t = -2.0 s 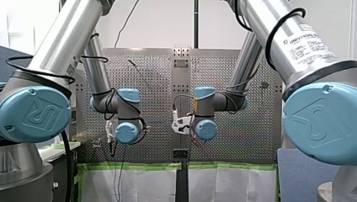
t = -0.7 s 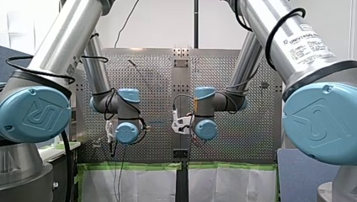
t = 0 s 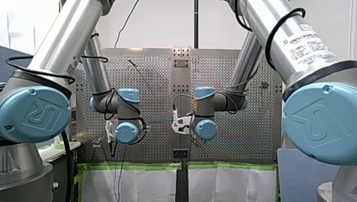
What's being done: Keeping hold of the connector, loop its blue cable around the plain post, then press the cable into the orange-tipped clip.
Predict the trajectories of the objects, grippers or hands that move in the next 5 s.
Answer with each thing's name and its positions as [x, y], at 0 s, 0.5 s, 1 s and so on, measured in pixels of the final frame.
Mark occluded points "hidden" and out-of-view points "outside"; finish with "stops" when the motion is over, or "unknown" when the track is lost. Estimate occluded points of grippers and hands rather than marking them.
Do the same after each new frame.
blue cable with connector: [123, 155] [123, 155] [123, 155] [123, 155] [123, 155] [123, 155] [122, 156] [122, 157] [121, 157] [122, 155] [123, 147]
robot's left gripper: [140, 123] [140, 123] [140, 123] [140, 123] [140, 123] [140, 123] [140, 123] [139, 127] [137, 134] [139, 131] [142, 115]
robot's right gripper: [191, 119] [191, 119] [191, 119] [191, 119] [191, 119] [191, 119] [192, 130] [193, 138] [193, 138] [193, 135] [187, 120]

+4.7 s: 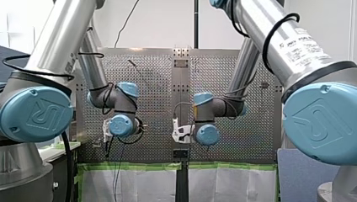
blue cable with connector: [122, 153] [124, 143] [124, 133] [122, 122] [119, 112] [117, 108] [116, 107] [114, 107] [112, 107] stops
robot's left gripper: [139, 126] [140, 108] [137, 90] [134, 68] [128, 43] [131, 44] [127, 38] [124, 47] [116, 54] [107, 59] [113, 67]
robot's right gripper: [191, 131] [184, 110] [184, 80] [183, 55] [184, 53] [184, 47] [183, 48] [182, 50] [183, 53] [183, 55] [184, 61]

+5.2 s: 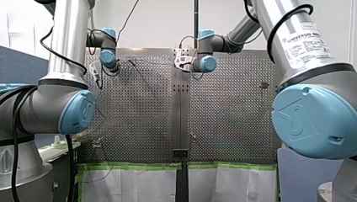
blue cable with connector: [112, 108] [115, 113] [118, 114] [119, 115] [121, 116] [122, 117] [123, 119] stops
robot's left gripper: [115, 69] [118, 71] [119, 72] [124, 74] [122, 77] stops
robot's right gripper: [185, 67] [185, 87] [183, 97] [180, 100] [177, 113] [176, 125] [178, 141] [180, 153] [186, 169] [188, 174] [197, 177]

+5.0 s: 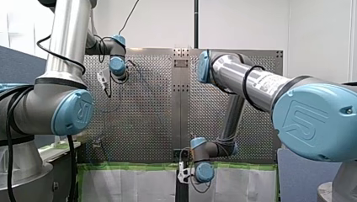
blue cable with connector: [125, 121] [125, 119] [126, 117] [126, 116] [127, 114] [127, 114] stops
robot's left gripper: [122, 77] [122, 77] [121, 77] [121, 77] [122, 77] [122, 79] [119, 82] [121, 86] [127, 84] [128, 86] [121, 70]
robot's right gripper: [197, 177] [201, 171] [203, 156] [208, 148] [213, 140] [218, 145] [218, 150] stops

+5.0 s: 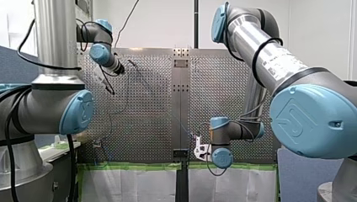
robot's left gripper: [121, 70] [123, 44] [130, 40] [138, 39] [131, 56] [130, 59] [127, 56] [119, 53] [118, 52] [125, 54] [135, 58]

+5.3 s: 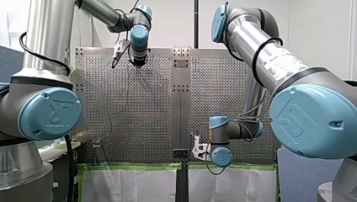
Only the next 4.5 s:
robot's left gripper: [140, 64] [146, 68] [147, 76] [147, 87] [147, 87] [148, 95] [155, 101] [159, 108] [165, 114] [170, 130]

